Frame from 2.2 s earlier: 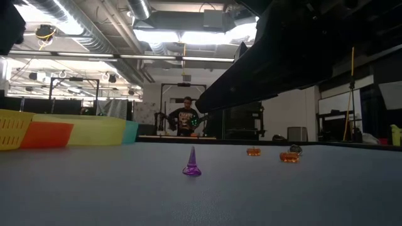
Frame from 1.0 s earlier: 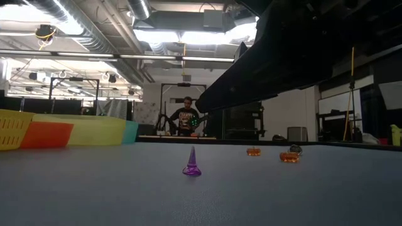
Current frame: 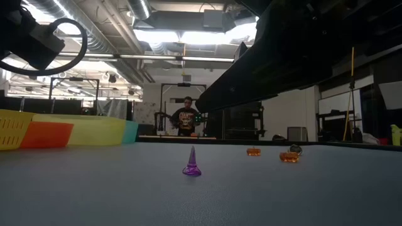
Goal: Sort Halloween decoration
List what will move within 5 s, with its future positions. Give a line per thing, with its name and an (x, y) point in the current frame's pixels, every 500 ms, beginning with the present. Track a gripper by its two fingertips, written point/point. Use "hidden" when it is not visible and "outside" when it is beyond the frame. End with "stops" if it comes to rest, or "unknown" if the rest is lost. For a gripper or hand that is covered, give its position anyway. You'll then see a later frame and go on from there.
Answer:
robot's left gripper: outside outside outside outside (39, 72)/(37, 76) (114, 24)/(122, 16) (123, 16)/(131, 4) stops
robot's right gripper: (201, 105)/(198, 110) (201, 105)/(198, 110) (200, 105)/(198, 110) (260, 88)/(248, 91) (291, 61)/(285, 62) (298, 107)/(293, 106) (294, 119)/(287, 117) (296, 131)/(288, 130) (297, 146)/(288, 144) (298, 159)/(289, 155) (297, 159)/(292, 157)

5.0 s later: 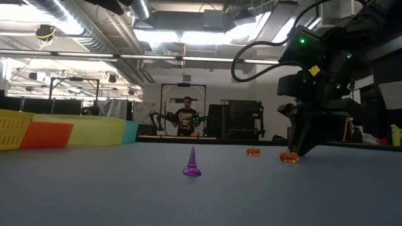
dark translucent ornament: (295, 150) (244, 104) (206, 32) (206, 28) (205, 24) (205, 19) (204, 19) (204, 19) (196, 29) (158, 72) (130, 86)
robot's left gripper: (124, 16)/(130, 5) (151, 25)/(161, 15) (167, 39)/(180, 29) (200, 27)/(211, 14) (208, 27)/(219, 13) (210, 24)/(216, 16) (210, 24)/(214, 18) (212, 23)/(216, 18) (202, 32)/(206, 28) (159, 73)/(162, 73) (129, 84)/(132, 85)
robot's right gripper: (297, 159)/(292, 157) (246, 112)/(243, 111) (205, 36)/(205, 39) (204, 27)/(203, 28) (203, 20)/(203, 21) (203, 18)/(203, 19) (203, 18)/(203, 20) (203, 18)/(202, 20) (204, 38)/(207, 39) (224, 85)/(223, 84) (228, 88)/(224, 87)

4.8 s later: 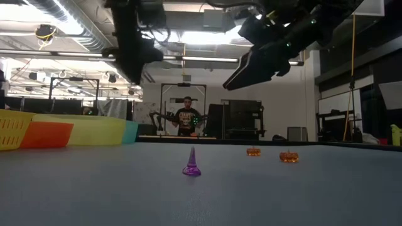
dark translucent ornament: (136, 82) (119, 92) (112, 114) hidden hidden hidden hidden hidden hidden hidden hidden
orange translucent pumpkin: (254, 151) (254, 151) (254, 151) (254, 151) (254, 151) (254, 151) (254, 151) (252, 151) (249, 150) (219, 127) (201, 94)
robot's left gripper: (136, 82)/(138, 83) (118, 92)/(121, 93) (110, 114)/(113, 115) (110, 114)/(117, 117) (109, 114)/(118, 118) (109, 114)/(118, 118) (109, 114)/(118, 118) (109, 114)/(118, 118) (110, 114)/(118, 117) (140, 94)/(146, 95) (156, 81)/(166, 73)
robot's right gripper: (227, 89)/(225, 87) (228, 87)/(225, 88) (228, 87)/(225, 88) (228, 88)/(225, 88) (244, 101)/(239, 104) (256, 131)/(247, 132) (258, 157)/(248, 155) (255, 156)/(250, 155) (251, 155)/(247, 154) (224, 134)/(222, 134) (194, 92)/(195, 93)

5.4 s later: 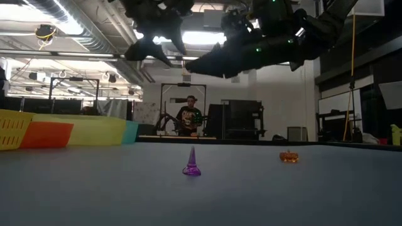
orange translucent pumpkin: (189, 67) (187, 51) (187, 49) (187, 45) (187, 46) (187, 48) (187, 48) (187, 48) (188, 48) (181, 56) (119, 69)
robot's left gripper: (174, 66)/(185, 54) (186, 57)/(196, 43) (186, 57)/(197, 44) (186, 57)/(197, 44) (187, 55)/(195, 45) (189, 54)/(194, 47) (190, 52)/(193, 49) (190, 52)/(192, 49) (190, 52)/(192, 50) (189, 53)/(191, 51) (127, 80)/(129, 79)
robot's right gripper: (187, 69)/(188, 71) (185, 52)/(187, 55) (185, 48)/(187, 51) (185, 46)/(187, 49) (186, 48)/(188, 51) (186, 49)/(188, 52) (186, 49)/(188, 52) (186, 49)/(188, 52) (185, 48)/(187, 51) (184, 49)/(188, 55) (194, 93)/(196, 96)

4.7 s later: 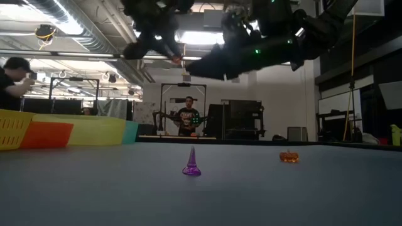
orange translucent pumpkin: (177, 60) (81, 75) (61, 79) (48, 93) hidden hidden hidden hidden hidden hidden hidden
robot's left gripper: (179, 60)/(181, 58) (83, 79)/(85, 79) (64, 75)/(65, 75) (41, 88)/(41, 90) (48, 91)/(49, 95) (128, 94)/(135, 86) (190, 67)/(189, 50) (211, 137)/(206, 133) (204, 158)/(197, 157) (200, 169)/(194, 169) (200, 168)/(197, 169)
robot's right gripper: (186, 67)/(190, 72) (202, 108)/(203, 109) (205, 113)/(206, 115) stops

